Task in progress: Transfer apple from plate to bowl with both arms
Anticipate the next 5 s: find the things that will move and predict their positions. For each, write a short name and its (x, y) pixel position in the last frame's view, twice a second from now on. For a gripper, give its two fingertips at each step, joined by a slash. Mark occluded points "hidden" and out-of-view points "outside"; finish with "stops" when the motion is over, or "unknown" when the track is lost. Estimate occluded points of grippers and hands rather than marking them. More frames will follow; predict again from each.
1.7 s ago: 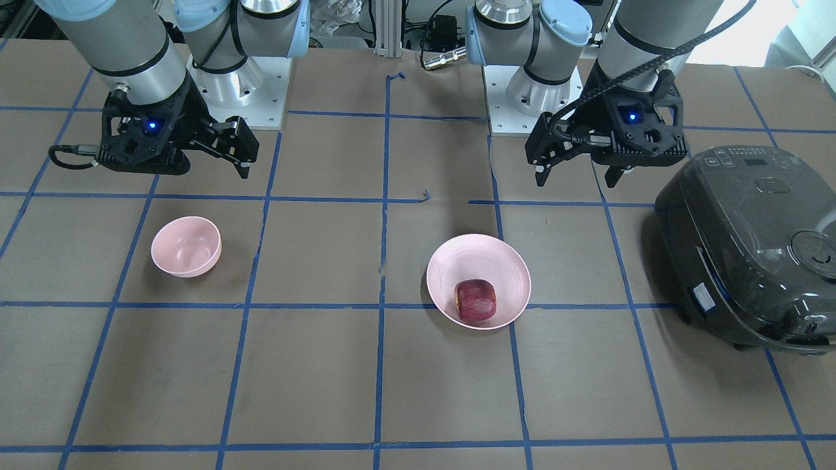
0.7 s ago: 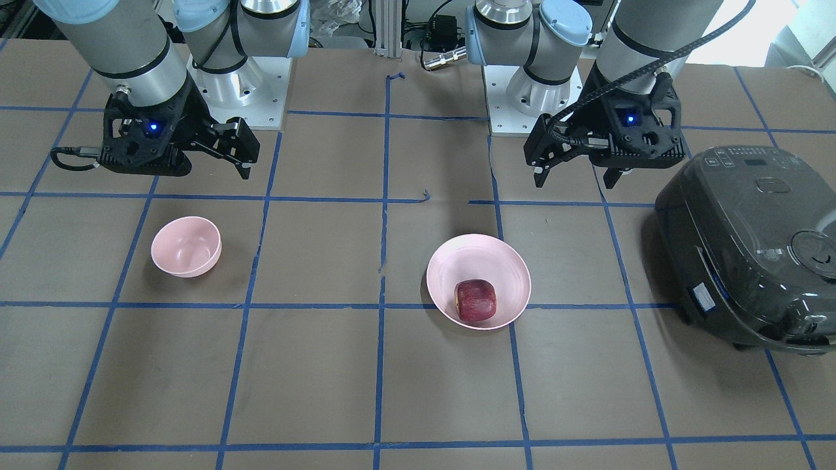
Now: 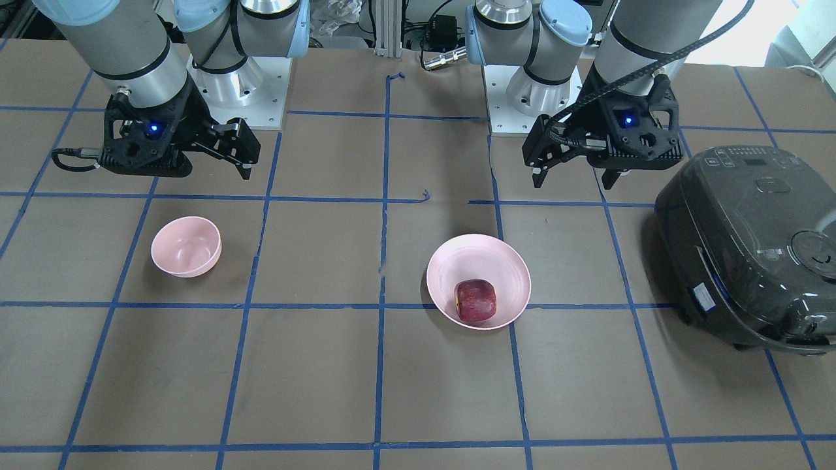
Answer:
red apple: (475, 299) (475, 299) (475, 299) (475, 299) (475, 299) (475, 299) (475, 299) (475, 299) (479, 299) (492, 301) (505, 303)
small pink bowl: (186, 245) (186, 245) (186, 245) (186, 245) (186, 245) (186, 245) (186, 245) (186, 245) (193, 245) (224, 242) (254, 240)
robot's left gripper: (602, 186)/(540, 184) (603, 186)/(540, 184) (605, 184)/(542, 183) (602, 190)/(539, 188) (572, 231)/(514, 231) (528, 275)/(475, 277) (510, 300)/(461, 302) (500, 309)/(452, 310) (495, 311)/(453, 311) (497, 314)/(460, 311) (518, 312)/(479, 310)
robot's right gripper: (246, 175)/(185, 171) (245, 175)/(184, 171) (246, 175)/(185, 171) (245, 175)/(185, 171) (243, 176)/(182, 172) (216, 194)/(155, 190) (145, 233)/(92, 234) (166, 254)/(120, 256) (177, 254)/(140, 255) (164, 254)/(161, 254) (215, 244)/(213, 245)

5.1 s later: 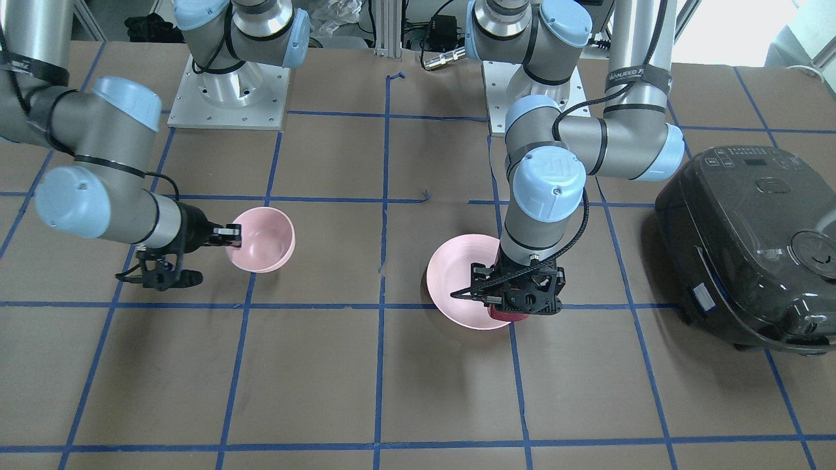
red apple: (508, 303) (518, 293) (477, 271) (431, 248) (380, 224) (331, 226) (316, 232) (309, 238) stops
small pink bowl: (261, 239) (306, 234) (311, 237) stops
robot's left gripper: (525, 312)/(485, 310) (537, 302)/(497, 301) (509, 284)/(467, 281) (474, 258)/(433, 255) (397, 232)/(357, 230) (345, 230)/(305, 230) (325, 243)/(287, 245) (324, 245)/(287, 248) (328, 243)/(282, 245) (342, 234)/(289, 235) (447, 225)/(389, 226)
robot's right gripper: (237, 241)/(236, 242) (287, 237)/(285, 237) (288, 245)/(279, 246) (261, 251)/(214, 253) (173, 246)/(115, 243) (153, 244)/(94, 241) (154, 244)/(95, 240) (154, 244)/(94, 241) (152, 246)/(92, 242) (151, 245)/(91, 242) (145, 233)/(83, 228)

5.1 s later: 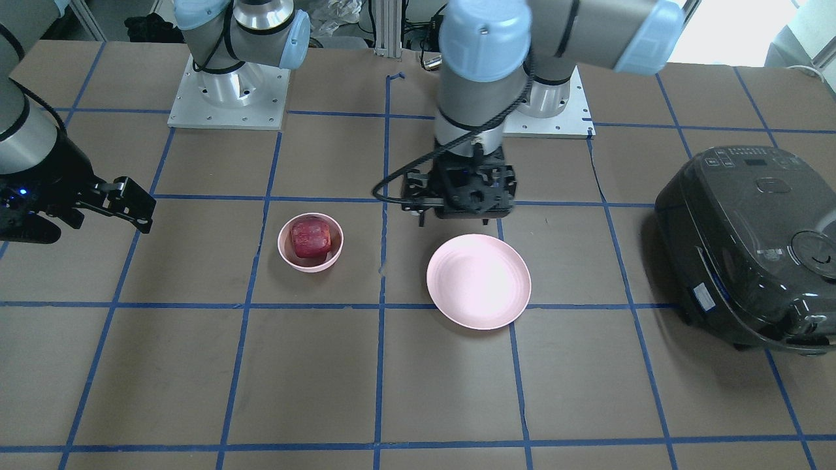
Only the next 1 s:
robot's left gripper: (479, 223)/(421, 224) (590, 199)/(529, 200) (609, 194)/(547, 193)
robot's right gripper: (148, 228)/(84, 223) (183, 209)/(118, 206) (202, 192)/(134, 191)

